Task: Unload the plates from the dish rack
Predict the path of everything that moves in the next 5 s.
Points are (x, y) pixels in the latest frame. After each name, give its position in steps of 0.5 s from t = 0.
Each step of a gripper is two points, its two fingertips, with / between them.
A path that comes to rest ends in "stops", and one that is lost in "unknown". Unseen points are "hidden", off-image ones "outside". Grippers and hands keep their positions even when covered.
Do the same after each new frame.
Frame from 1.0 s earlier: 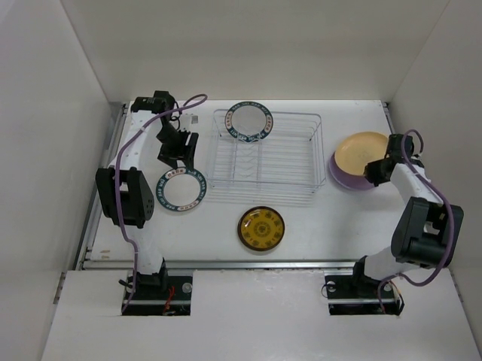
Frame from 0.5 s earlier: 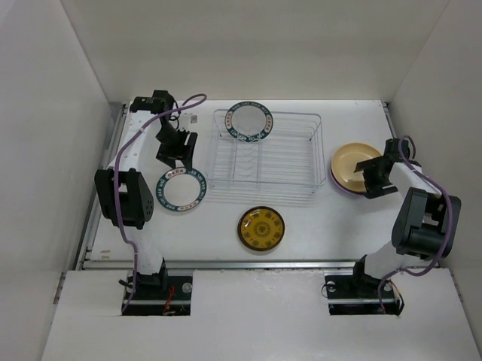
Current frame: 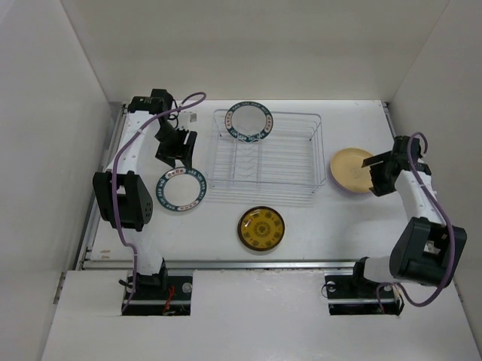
white plate with green rim: (249, 122) (249, 122) (249, 122) (249, 122) (249, 122) (244, 116) (241, 110) (243, 97) (242, 100) (239, 128) (237, 134)
robot's left gripper: (176, 166)/(191, 168) (176, 166)/(191, 169) (175, 167)/(190, 169) (175, 167)/(190, 169) (172, 168)/(187, 170) (177, 167)/(192, 169) (193, 161)/(207, 161) (195, 156)/(209, 157) (194, 143)/(208, 145) (200, 138)/(213, 140) (210, 140)/(221, 141)
robot's right gripper: (364, 168)/(371, 188) (356, 173)/(364, 190) (357, 169)/(365, 185) (285, 91)/(308, 91) (257, 114)/(269, 110) (258, 108)/(265, 105) (260, 106)/(260, 106) (265, 92)/(265, 92) (266, 96)/(266, 96) (264, 133)/(264, 133) (259, 134)/(259, 134)

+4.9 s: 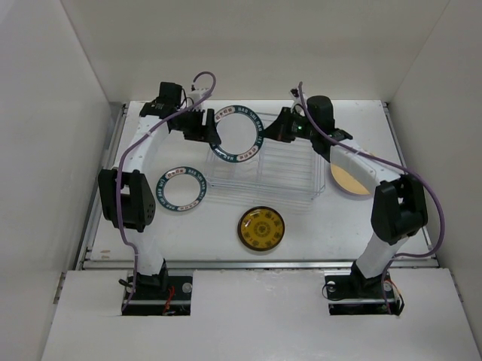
white plate with green rim: (236, 134) (231, 133) (205, 135) (183, 164) (172, 183) (177, 187) (182, 188) stops
robot's left gripper: (208, 140)/(220, 142) (219, 139)/(220, 139) (174, 134)/(175, 133) (154, 182)/(156, 181) (160, 188)/(162, 186) (156, 199)/(167, 194) (149, 196)/(165, 192) (147, 193)/(163, 190) (136, 179)/(155, 175) (87, 167)/(122, 159) (64, 167)/(103, 153)
robot's right gripper: (260, 134)/(260, 134) (260, 135)/(260, 135) (257, 119)/(269, 120) (313, 121)/(333, 127) (321, 140)/(336, 144) (317, 145)/(325, 147) (317, 136)/(318, 137) (313, 128)/(318, 128) (321, 103)/(348, 107) (392, 114)/(425, 129) (429, 151)/(461, 165)

